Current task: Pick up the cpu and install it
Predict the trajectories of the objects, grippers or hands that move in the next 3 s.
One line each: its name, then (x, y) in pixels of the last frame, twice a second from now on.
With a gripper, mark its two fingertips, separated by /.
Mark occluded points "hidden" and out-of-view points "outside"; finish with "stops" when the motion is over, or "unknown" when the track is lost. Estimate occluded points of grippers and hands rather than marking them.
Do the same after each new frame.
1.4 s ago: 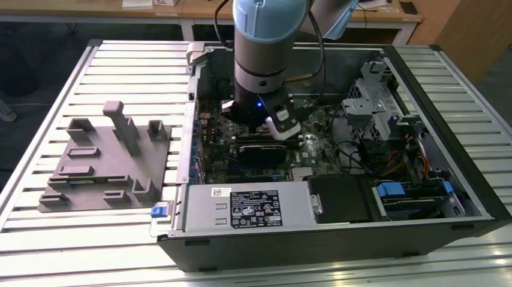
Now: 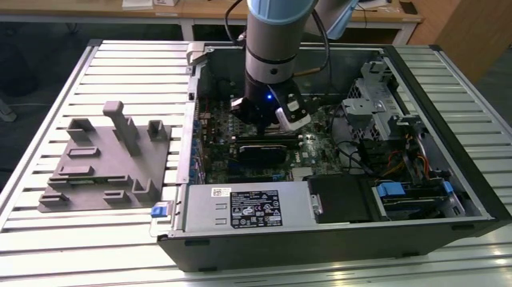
gripper: (260, 135)/(260, 135) (263, 132)/(262, 132) (265, 130)/(265, 130) (268, 128)/(268, 128) (273, 126)/(272, 126) (274, 124)/(274, 124) (274, 122)/(274, 122)

